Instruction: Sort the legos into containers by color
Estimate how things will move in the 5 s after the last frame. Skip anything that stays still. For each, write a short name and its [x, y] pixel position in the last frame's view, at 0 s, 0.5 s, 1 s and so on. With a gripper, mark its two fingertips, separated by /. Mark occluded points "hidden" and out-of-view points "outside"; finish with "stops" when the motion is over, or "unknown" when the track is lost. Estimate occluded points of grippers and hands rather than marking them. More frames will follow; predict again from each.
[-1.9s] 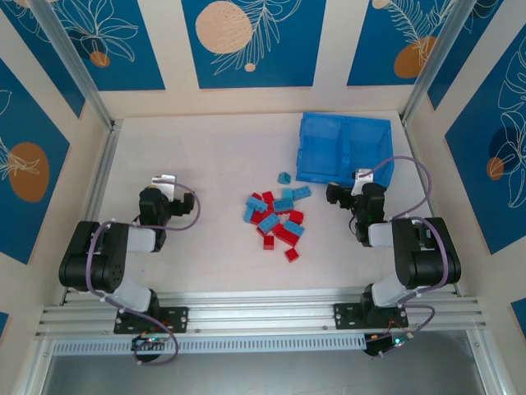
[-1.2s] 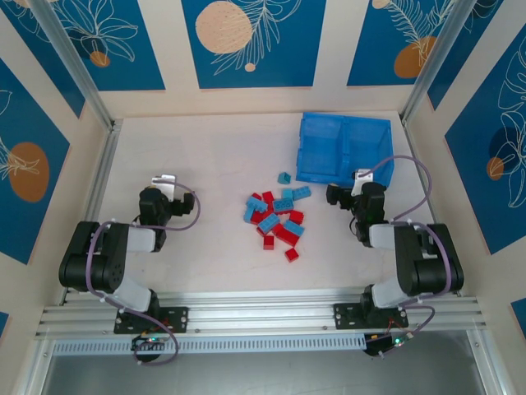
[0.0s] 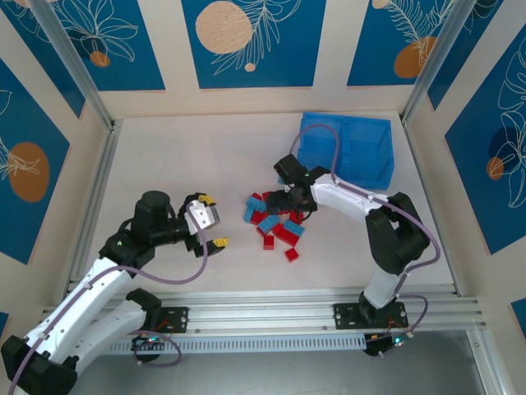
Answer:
blue rectangular lego brick: [256, 204] [256, 204] [256, 204] [256, 204] [256, 204] [256, 204] [257, 204] [259, 203] [263, 201] [273, 197] hidden
robot's left gripper: [215, 205]/[227, 237] [216, 209]/[226, 242] [215, 210]/[225, 243] [214, 209]/[225, 242] [214, 209]/[226, 242] [207, 195]/[230, 213] [218, 203]/[244, 199] [242, 204]/[259, 199] [252, 200]/[259, 196] [260, 194]/[266, 192] [301, 159]/[305, 159]
robot's right gripper: [275, 208]/[302, 206] [273, 205]/[290, 202] [315, 163]/[334, 166] [362, 151]/[372, 166] [357, 147]/[366, 166] [358, 148]/[375, 172] [319, 197]/[342, 210] [310, 210]/[334, 221] [311, 210]/[335, 221] [314, 208]/[338, 221] [335, 202]/[359, 220]

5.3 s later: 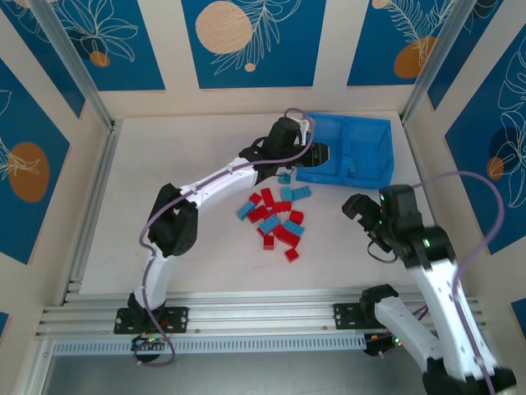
robot's left gripper: [321, 154]/[329, 154] [267, 152]/[291, 167] [259, 171]/[284, 188] [261, 174]/[285, 191] [258, 174]/[283, 191] [224, 178]/[253, 192] [210, 197]/[239, 208] [241, 213]/[267, 219] [257, 236]/[281, 241] [266, 238]/[275, 240] [315, 167]/[325, 170]
robot's right gripper: [351, 206]/[375, 228] [389, 218]/[402, 245] [417, 247]/[419, 274] [421, 257]/[420, 270] [413, 240]/[413, 247] [372, 143]/[379, 146] [361, 150]/[375, 157] [320, 173]/[336, 178] [314, 219]/[340, 225] [316, 228]/[341, 236] [341, 214]/[365, 229]

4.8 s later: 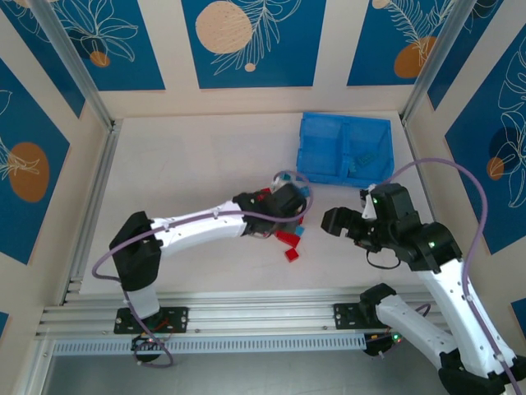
small red square lego: [292, 255] [292, 255] [292, 255] [292, 255] [292, 255] hidden hidden hidden [309, 170] hidden [309, 170]
robot's left gripper: [282, 217]/[290, 219] [321, 150]/[329, 153] [316, 160]/[330, 165] [295, 142]/[308, 149] [237, 219]/[247, 250] [234, 243]/[234, 280] [234, 230]/[239, 267] [224, 217]/[234, 253] [219, 217]/[231, 252] [223, 219]/[233, 254] [225, 220]/[234, 255]
robot's right gripper: [325, 222]/[350, 232] [344, 214]/[368, 231] [346, 216]/[370, 233] [324, 222]/[349, 235] [289, 248]/[316, 248] [287, 258]/[300, 254] [287, 213]/[296, 212] [314, 154]/[322, 156] [311, 152]/[323, 157] [293, 182]/[309, 185] [264, 217]/[286, 220]

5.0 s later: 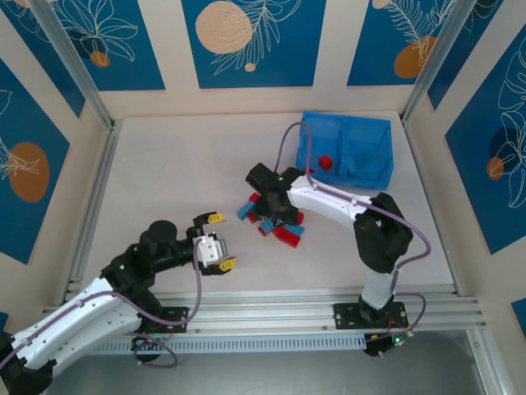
blue rectangular lego brick: [270, 223] [270, 227] [273, 230] hidden [311, 200] [310, 208] [307, 221] [311, 242] [312, 247] [315, 247] [317, 247]
red rectangular lego brick: [268, 227] [268, 231] [271, 235] [298, 198] [307, 192] [302, 206] [298, 219] [301, 228] hidden hidden hidden
red rectangular lego brick: [288, 238] [290, 238] [294, 241] [294, 241] [294, 241] [294, 241] [294, 242] [293, 247] stops
robot's right gripper: [263, 217]/[286, 220] [264, 222]/[283, 224] [271, 221]/[280, 222] [280, 202]/[290, 203] [325, 166]/[335, 169] [299, 210]/[309, 213] [302, 211]/[311, 214] [300, 218]/[321, 225] [310, 241]/[331, 245] [306, 246]/[324, 245] [312, 247]/[320, 247]

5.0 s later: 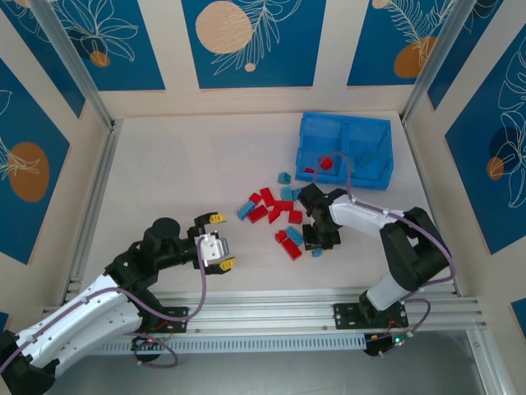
blue rectangular lego brick: [317, 247] hidden [361, 170] stops
red rectangular lego brick: hidden [313, 228] [313, 228] [313, 228] [313, 228] [313, 228] hidden hidden hidden [315, 160] [314, 160]
robot's left gripper: [225, 221]/[233, 256] [224, 220]/[233, 255] [219, 214]/[231, 247] [247, 205]/[257, 239] [306, 207]/[310, 237] [322, 220]/[324, 242] [321, 230]/[322, 238] [341, 168]/[345, 176] [322, 143]/[329, 148] [324, 139]/[334, 148] [274, 150]/[285, 167]
robot's right gripper: [312, 248]/[320, 247] [351, 164]/[358, 167] [360, 154]/[369, 159] [351, 170]/[367, 180] [345, 236]/[369, 253] [351, 249]/[374, 270] [353, 253]/[377, 273] [358, 250]/[381, 271] [359, 253]/[381, 274] [357, 252]/[378, 272] [330, 227]/[351, 245]

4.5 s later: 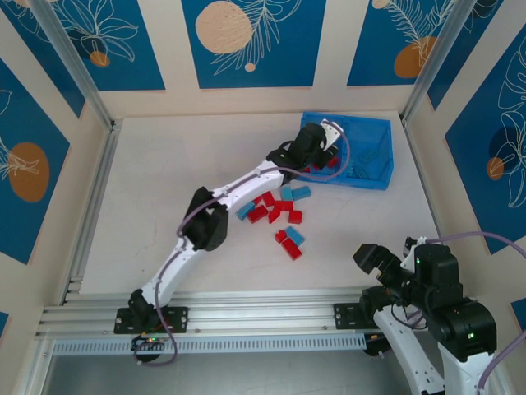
small teal lego block: [286, 194] hidden hidden [286, 194] [288, 195] [318, 181] [348, 167] [360, 160] stops
robot's left gripper: [324, 138]/[334, 148] [272, 151]/[283, 169] [224, 220]/[231, 251] [222, 229]/[228, 264] [224, 229]/[228, 264] [222, 221]/[230, 255] [220, 219]/[229, 252] [217, 211]/[231, 243] [227, 178]/[253, 189] [252, 180]/[272, 181] [258, 192]/[275, 193]
robot's right gripper: [357, 252]/[378, 272] [329, 227]/[351, 245] [286, 199]/[308, 200] [279, 189]/[295, 187] [285, 191]/[292, 190] [329, 148]/[339, 150] [364, 151]/[371, 154] [358, 151]/[370, 158] [309, 194]/[326, 200] [295, 231]/[316, 236] [304, 236]/[327, 243]

